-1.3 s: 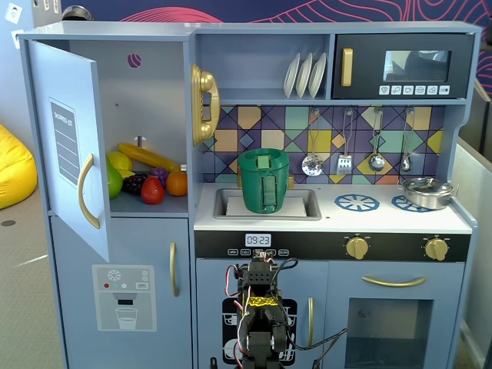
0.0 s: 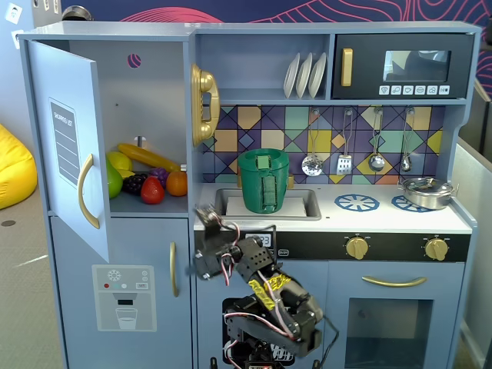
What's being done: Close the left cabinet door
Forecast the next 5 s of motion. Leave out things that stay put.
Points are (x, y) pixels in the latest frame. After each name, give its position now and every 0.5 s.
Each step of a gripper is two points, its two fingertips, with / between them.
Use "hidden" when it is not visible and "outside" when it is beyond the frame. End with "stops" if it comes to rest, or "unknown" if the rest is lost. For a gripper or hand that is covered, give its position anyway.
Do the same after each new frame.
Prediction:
blue cabinet door with shopping list: (69, 145) (69, 145) (69, 145) (89, 138) (106, 130) (112, 126) stops
gripper: (199, 277)/(198, 277) (132, 223)/(132, 223) (82, 209)/(82, 209) (74, 195)/(74, 195) (123, 171)/(123, 171) (156, 172)/(156, 172) (153, 202)/(153, 202) (233, 257)/(233, 257) (270, 331)/(270, 331) (271, 341)/(271, 341) (271, 342)/(266, 341)

